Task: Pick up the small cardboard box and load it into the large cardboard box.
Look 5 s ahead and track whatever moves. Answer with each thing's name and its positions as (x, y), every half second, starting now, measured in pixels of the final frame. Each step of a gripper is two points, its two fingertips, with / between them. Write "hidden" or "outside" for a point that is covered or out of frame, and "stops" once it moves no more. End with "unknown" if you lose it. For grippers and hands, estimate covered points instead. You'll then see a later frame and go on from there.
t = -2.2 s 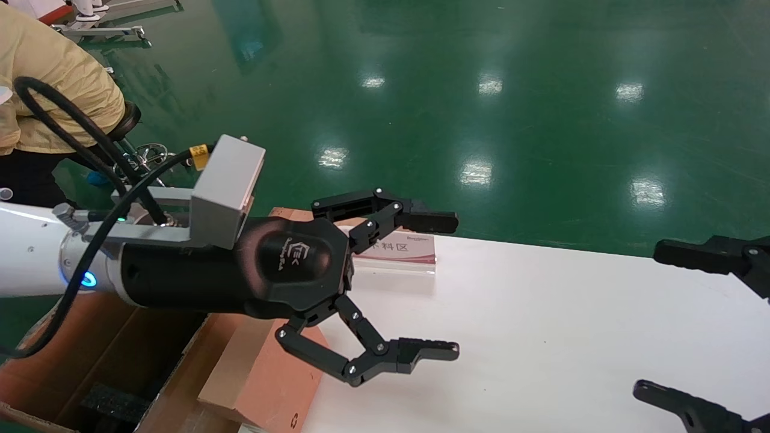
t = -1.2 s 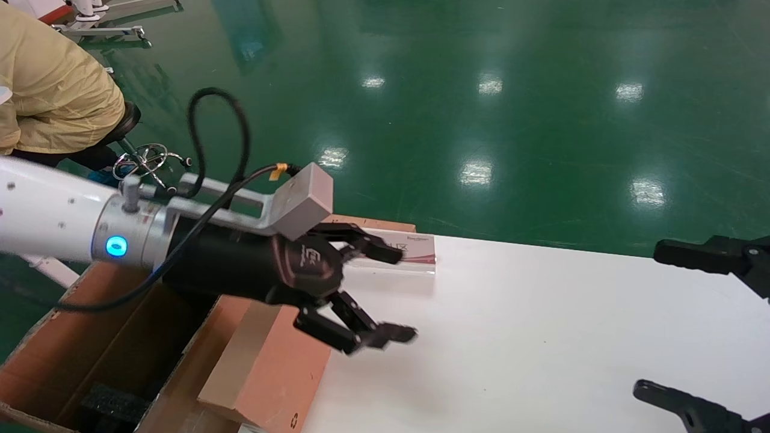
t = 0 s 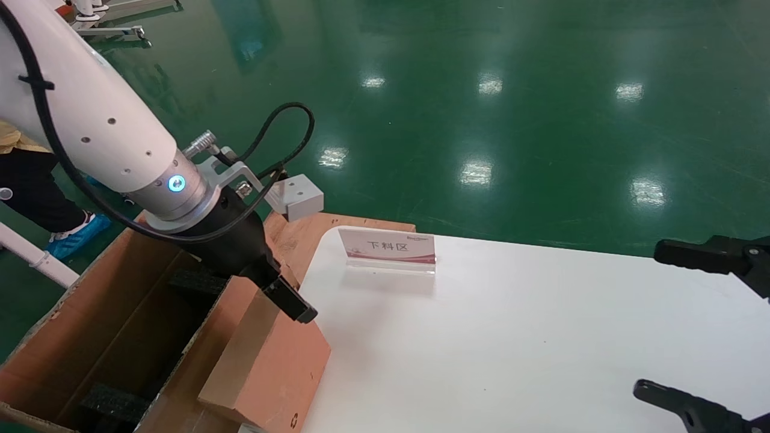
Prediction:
small cardboard box: (266, 361) (266, 361) (266, 361) (266, 361) (266, 361) (264, 363) (265, 321) (241, 203) (147, 127) (87, 242) (87, 290)
robot's left gripper: (315, 308)/(293, 268) (297, 327)/(272, 287) (282, 348)/(256, 308) (276, 363)/(250, 323) (277, 363)/(252, 323) (276, 359)/(255, 326) (274, 342)/(262, 324) (267, 190)/(259, 182) (174, 122)/(168, 114) (103, 222)/(96, 216) (102, 265)/(95, 260)
robot's right gripper: (642, 395)/(656, 249) (642, 395)/(656, 249) (642, 395)/(655, 249) (642, 394)/(656, 249) (642, 393)/(655, 250) (631, 376)/(644, 257) (617, 340)/(625, 279) (615, 316)/(617, 298) (615, 310)/(616, 303) (615, 311)/(616, 303) (615, 321)/(618, 294)

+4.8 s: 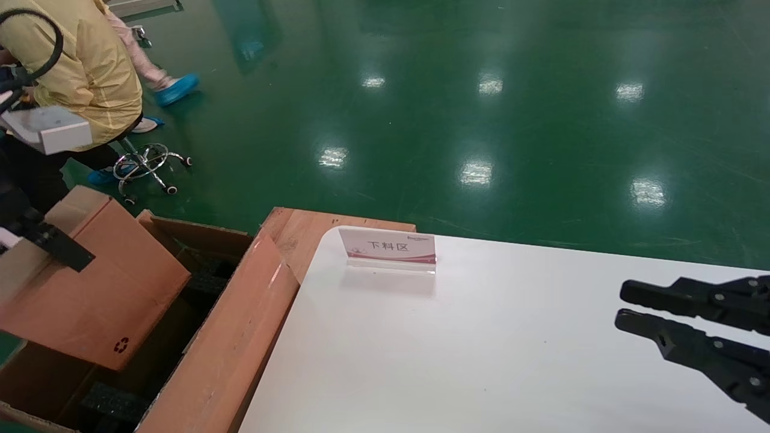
small cardboard box: (82, 280) (94, 306) (91, 313) (88, 314) (90, 318) (93, 325) (101, 340) (120, 343) (142, 344) (164, 345) (164, 348)
robot's left gripper: (98, 252)/(91, 247) (106, 280)/(100, 275) (97, 290)/(91, 285) (96, 289)/(90, 284) (99, 289)/(94, 284) (97, 301)/(92, 296) (98, 317)/(93, 313) (95, 327)/(90, 322) (97, 329)/(86, 320) (106, 327)/(84, 307) (176, 271)/(156, 240)
robot's right gripper: (615, 314)/(617, 300) (616, 335)/(623, 283) (629, 372)/(641, 259) (641, 392)/(654, 250) stops

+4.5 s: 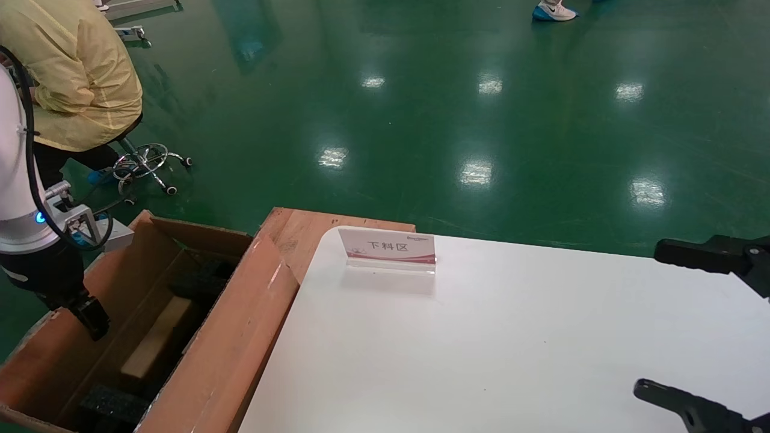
robot's left gripper: (106, 327)/(84, 307) (176, 271)/(156, 240) (248, 259)/(236, 221) (333, 297)/(327, 253) (420, 339)/(418, 283) (471, 360)/(472, 282) (464, 357)/(467, 254) (450, 354)/(454, 244) stops

